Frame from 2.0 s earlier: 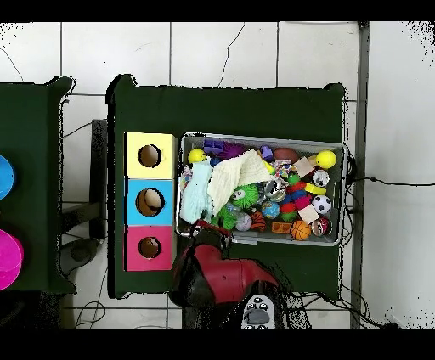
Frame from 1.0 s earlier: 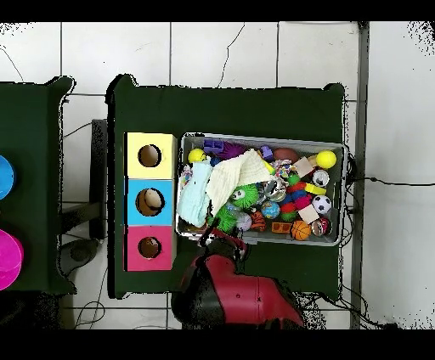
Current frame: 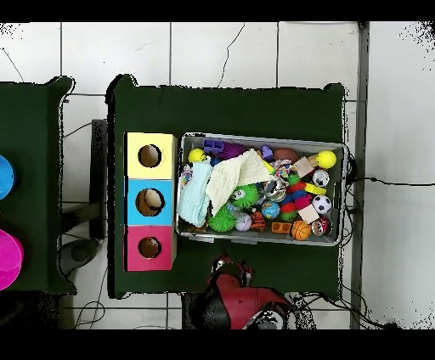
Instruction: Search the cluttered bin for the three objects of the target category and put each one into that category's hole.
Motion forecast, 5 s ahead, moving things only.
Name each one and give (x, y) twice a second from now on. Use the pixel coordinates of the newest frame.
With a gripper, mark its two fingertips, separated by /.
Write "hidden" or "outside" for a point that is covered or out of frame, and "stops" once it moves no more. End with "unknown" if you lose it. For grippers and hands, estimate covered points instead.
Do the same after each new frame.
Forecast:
gripper: (235, 253)/(247, 258) (248, 260)/(260, 266) (257, 257)/(269, 262) (256, 247)/(268, 251) (256, 248)/(268, 252) (257, 249)/(269, 253) (260, 247)/(272, 250) (267, 245)/(280, 249) (260, 231)/(273, 234) (251, 216)/(263, 219) (251, 221)/(263, 225)

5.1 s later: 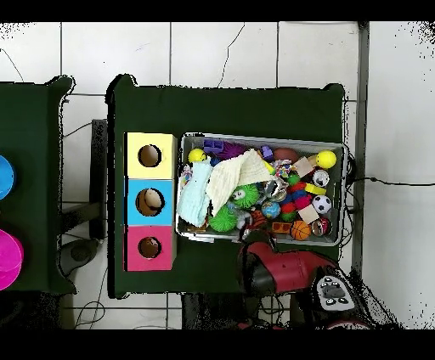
orange striped tiger toy: (258, 219) (262, 217) (266, 219) (268, 221) (266, 221) (264, 220) (270, 217) (265, 223) (233, 234) (208, 238) (205, 242)
green spiky ball: (223, 219) (229, 221) (230, 222) (230, 222) (229, 222) (227, 221) (231, 223) stops
white baseball: (243, 220) (248, 219) (251, 219) (251, 219) (250, 220) (248, 220) (254, 216) stops
gripper: (253, 219)/(265, 223) (261, 215)/(273, 219) (268, 215)/(280, 220) (271, 219)/(271, 219) (270, 220)/(270, 220) (267, 220)/(267, 220) (281, 220)/(281, 220) (270, 229)/(270, 229) (243, 238)/(243, 238) (217, 242)/(217, 242) (212, 247)/(212, 247)

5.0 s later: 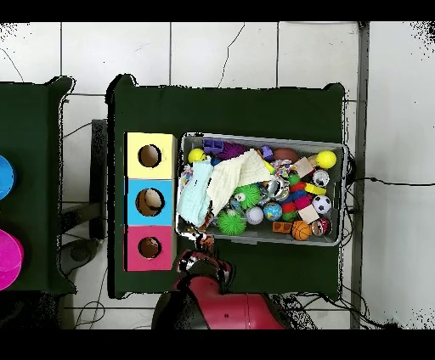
orange striped tiger toy: (205, 242) (203, 251) (202, 253) (183, 255) (162, 260) (159, 259) (160, 257) (156, 259) (153, 255) (151, 241) (147, 240)
gripper: (212, 246)/(212, 246) (210, 254)/(210, 254) (210, 256)/(210, 256) (195, 256)/(195, 256) (168, 261)/(168, 261) (165, 261)/(165, 261) (168, 258)/(168, 258) (162, 262)/(162, 262) (158, 261)/(158, 261) (162, 242)/(162, 242) (155, 237)/(155, 237)

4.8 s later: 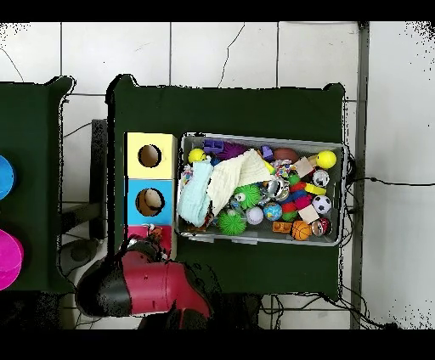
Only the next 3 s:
orange striped tiger toy: (153, 236) (138, 246) (137, 255) (143, 256) (146, 254) (150, 250) (150, 248)
gripper: (158, 236)/(158, 236) (144, 243)/(144, 243) (139, 257)/(139, 257) (150, 257)/(151, 257) (149, 253)/(162, 258) (155, 254)/(168, 260) (157, 252)/(171, 259)

